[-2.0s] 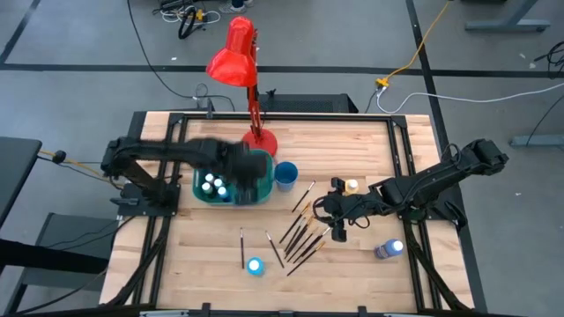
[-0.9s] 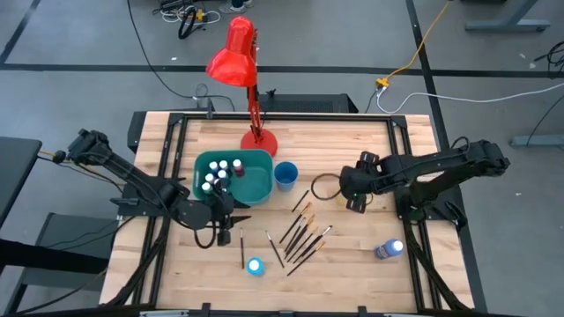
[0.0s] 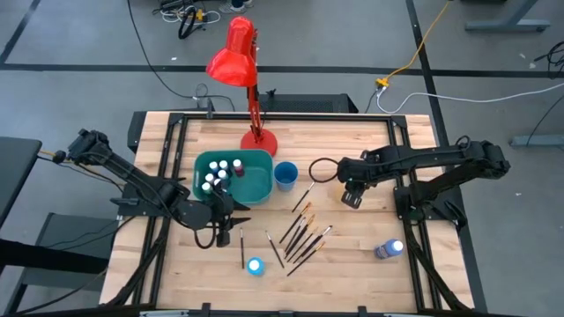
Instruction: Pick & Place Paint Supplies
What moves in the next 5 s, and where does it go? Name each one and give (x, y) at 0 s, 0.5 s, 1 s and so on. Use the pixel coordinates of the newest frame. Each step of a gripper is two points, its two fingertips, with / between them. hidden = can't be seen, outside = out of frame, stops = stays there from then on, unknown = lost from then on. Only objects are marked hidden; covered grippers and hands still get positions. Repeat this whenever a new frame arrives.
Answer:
yellow paint bottle: (346, 189) (306, 194) (267, 175) (258, 170) (260, 172) (259, 172) (258, 173) (268, 185) (281, 200) (287, 210) (291, 206)
robot's left gripper: (250, 209)/(251, 218) (250, 209)/(251, 218) (247, 201)/(246, 211) (243, 200)/(243, 210) (242, 200)/(242, 210) (242, 200)/(242, 210) stops
robot's right gripper: (347, 187)/(350, 181) (316, 187)/(316, 180) (269, 171)/(269, 162) (261, 174)/(260, 167) (263, 174)/(261, 167) (263, 173)/(261, 166) (267, 172)/(265, 165) (300, 199)/(296, 191) (297, 209)/(293, 202) (295, 206)/(291, 199) (294, 202)/(290, 196)

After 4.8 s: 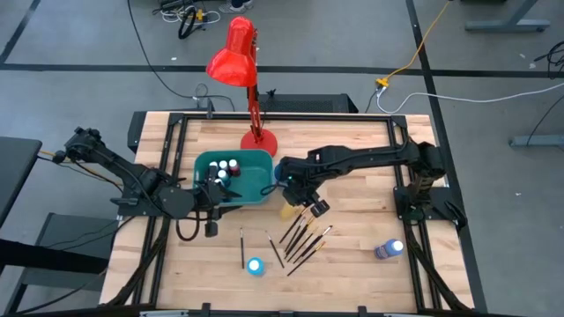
yellow paint bottle: (291, 207) (291, 204) (292, 203) (292, 203) (292, 203) (292, 203) (293, 202) (294, 201) (293, 200) (286, 195) (262, 174)
robot's left gripper: (242, 196)/(243, 205) (242, 196)/(242, 205) (242, 194)/(243, 203) (260, 196)/(260, 205) (284, 200)/(285, 209) (297, 190)/(300, 198) (297, 188)/(299, 196) (294, 185)/(298, 198) (296, 187)/(299, 197) (296, 187)/(298, 195) (258, 158)/(264, 165)
robot's right gripper: (297, 204)/(293, 197) (293, 202)/(288, 194) (290, 198)/(285, 189) (314, 207)/(310, 199) (323, 223)/(320, 215) (327, 224)/(324, 217) stops

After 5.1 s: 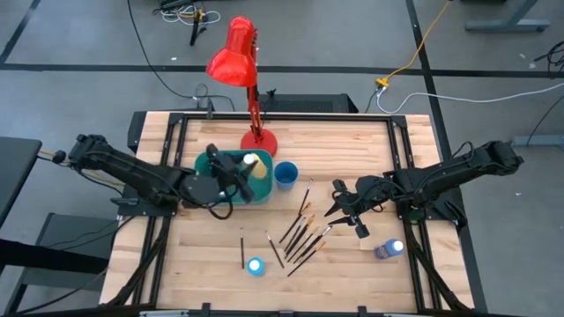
robot's left gripper: (251, 152)/(258, 159) (254, 153)/(261, 158) (251, 154)/(258, 157) (245, 154)/(255, 158) (247, 153)/(256, 158) (252, 178)/(258, 186) (266, 245)/(264, 258) (265, 266)/(262, 279) (260, 259)/(259, 272) (254, 254)/(254, 267) (255, 256)/(255, 269)

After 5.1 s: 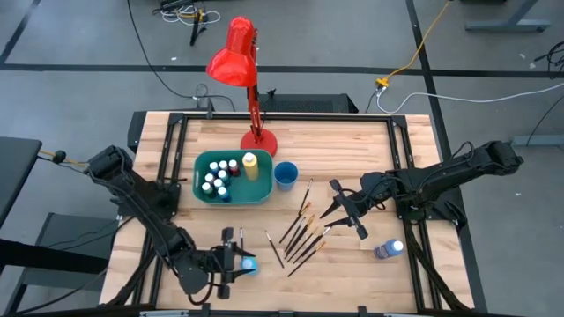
turquoise paint bottle: (249, 265) (249, 263) (250, 265) (250, 263) (251, 258) (252, 245) (245, 209) (244, 188) (244, 181) stops
robot's left gripper: (255, 257)/(254, 270) (252, 253)/(253, 266) (254, 256)/(254, 269) (255, 253)/(255, 266) (254, 249)/(255, 260) (258, 245)/(258, 254) (248, 206)/(249, 215) (244, 166)/(247, 173) (245, 170)/(249, 177) (244, 168)/(248, 175) (241, 162)/(247, 171)

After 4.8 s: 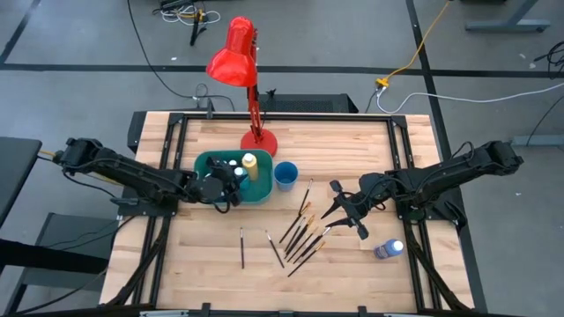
violet-blue paint bottle: (389, 249) (389, 249) (389, 249) (389, 249) (389, 249) (388, 248) (388, 248) (388, 249) (388, 249) (390, 247) (365, 221)
robot's left gripper: (242, 166)/(248, 174) (244, 152)/(251, 163) (251, 167)/(256, 180) (258, 174)/(263, 186) (260, 172)/(265, 185) (262, 169)/(267, 182) (262, 170)/(267, 182) (262, 170)/(267, 182) (262, 170)/(267, 182) (266, 179)/(269, 192) (266, 179)/(269, 193)
robot's right gripper: (325, 226)/(321, 219) (322, 223)/(318, 215) (326, 224)/(323, 213) (367, 241)/(360, 230) (390, 260)/(380, 251) (394, 264)/(383, 255) (397, 265)/(385, 257) (391, 264)/(381, 256) (388, 265)/(378, 256) (384, 262)/(379, 258) (373, 237)/(370, 232)

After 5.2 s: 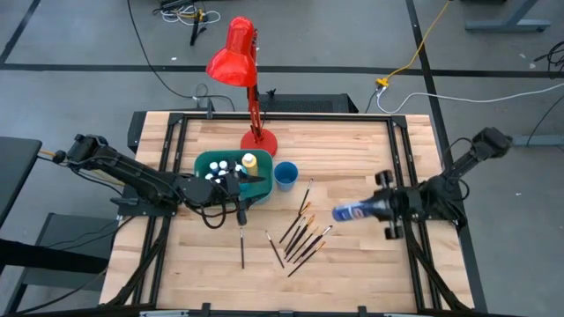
violet-blue paint bottle: (354, 210) (311, 212) (277, 222) (279, 215) (280, 212) (280, 212) (280, 212) (280, 212) (281, 212) (281, 213) (270, 209)
robot's left gripper: (266, 179)/(269, 193) (266, 178)/(269, 192) (266, 175)/(269, 190) (266, 176)/(269, 191) (266, 177)/(269, 191) (266, 179)/(269, 193) (282, 198)/(285, 210) (282, 197)/(286, 209) (282, 200)/(286, 211) (284, 203)/(287, 210) (275, 202)/(277, 210)
robot's right gripper: (363, 209)/(362, 203) (304, 206)/(303, 201) (258, 215)/(258, 211) (259, 209)/(259, 204) (259, 215)/(258, 204) (289, 205)/(288, 192) (311, 206)/(311, 194) stops

